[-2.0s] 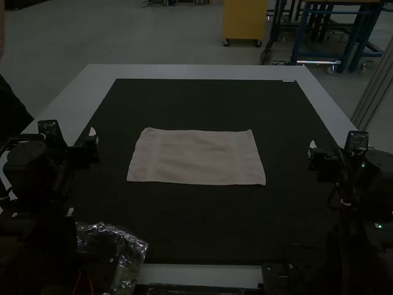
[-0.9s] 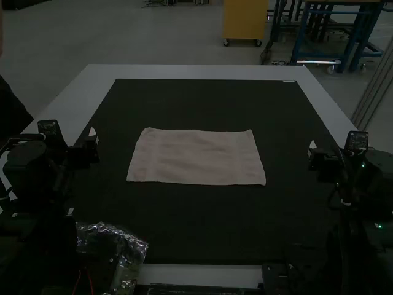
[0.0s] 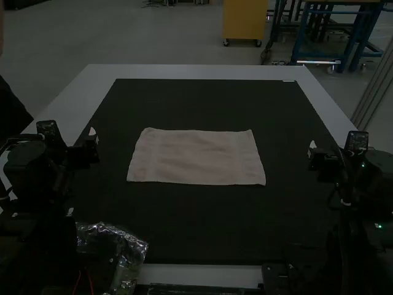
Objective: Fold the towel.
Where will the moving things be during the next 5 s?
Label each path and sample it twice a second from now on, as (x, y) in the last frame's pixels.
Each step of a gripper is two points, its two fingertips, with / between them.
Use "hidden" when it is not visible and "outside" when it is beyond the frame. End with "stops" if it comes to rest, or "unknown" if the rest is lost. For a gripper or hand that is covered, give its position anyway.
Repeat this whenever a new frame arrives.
robot's left gripper: (55, 138)/(92, 131) (38, 112)/(80, 109) (33, 84)/(82, 94) (61, 77)/(98, 77) (98, 128)/(126, 130) (111, 143)/(135, 144) (119, 137)/(140, 138) (122, 135)/(143, 136) (127, 136)/(147, 137) (129, 139)/(149, 140) (140, 139)/(140, 139)
robot's right gripper: (315, 145)/(352, 145) (326, 120)/(368, 118) (335, 99)/(385, 91) (324, 69)/(362, 66) (293, 123)/(320, 125) (266, 134)/(290, 134) (257, 135)/(278, 135) (249, 137)/(269, 136) (244, 136)/(264, 135) (243, 136)/(262, 135) (248, 137)/(248, 137)

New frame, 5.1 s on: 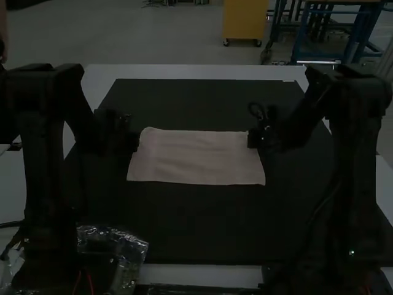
pale pink towel: (196, 157) (196, 154) (197, 152) (197, 154) (195, 158) (193, 162) (193, 167) (194, 167) (194, 167) (194, 167) (201, 166)
robot's left gripper: (140, 139)/(140, 139) (139, 131)/(139, 131) (137, 131)/(137, 131) (134, 130)/(134, 130) (130, 136)/(130, 136) (126, 143)/(126, 143) (123, 157)/(123, 157) (108, 157)/(133, 164) (108, 154)/(132, 157) (109, 155)/(133, 157) (107, 149)/(132, 150)
robot's right gripper: (248, 137)/(248, 137) (254, 133)/(254, 133) (255, 121)/(255, 121) (256, 125)/(256, 125) (259, 137)/(259, 137) (262, 151)/(262, 151) (262, 159)/(262, 159) (252, 159)/(273, 159) (248, 160)/(269, 160) (248, 166)/(254, 166) (259, 161)/(259, 161)

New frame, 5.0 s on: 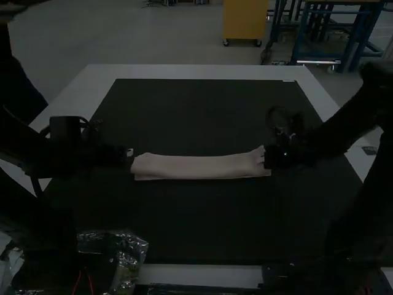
pale pink towel: (201, 166) (200, 164) (185, 164) (176, 164) (171, 163) (168, 164) stops
robot's left gripper: (107, 149)/(132, 150) (104, 148)/(129, 149) (102, 146)/(128, 147) (101, 144)/(126, 144) (93, 143)/(119, 142) (88, 140)/(115, 140) (83, 139)/(112, 138) (82, 138)/(111, 137) stops
robot's right gripper: (259, 161)/(259, 161) (246, 148)/(246, 148) (206, 147)/(206, 147) (175, 153)/(175, 153) (158, 155)/(158, 155) (144, 150)/(152, 150) (131, 148)/(148, 151) (148, 122)/(148, 122) (158, 143)/(158, 143) (156, 149)/(156, 149) (149, 164)/(149, 164)

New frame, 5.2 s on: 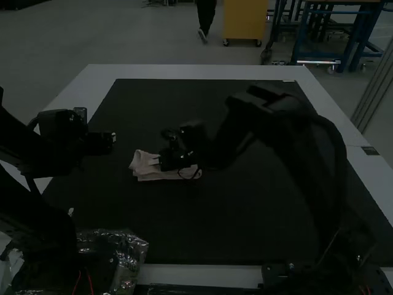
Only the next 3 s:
robot's left gripper: (85, 136)/(113, 135) (86, 87)/(115, 86) (84, 41)/(117, 41) (8, 6)/(60, 11) (24, 59)/(74, 64) (59, 115)/(99, 119) (63, 132)/(100, 132)
robot's right gripper: (149, 162)/(149, 162) (176, 73)/(178, 74) outside outside (381, 33)/outside (327, 117)/(369, 118) (318, 145)/(356, 144)

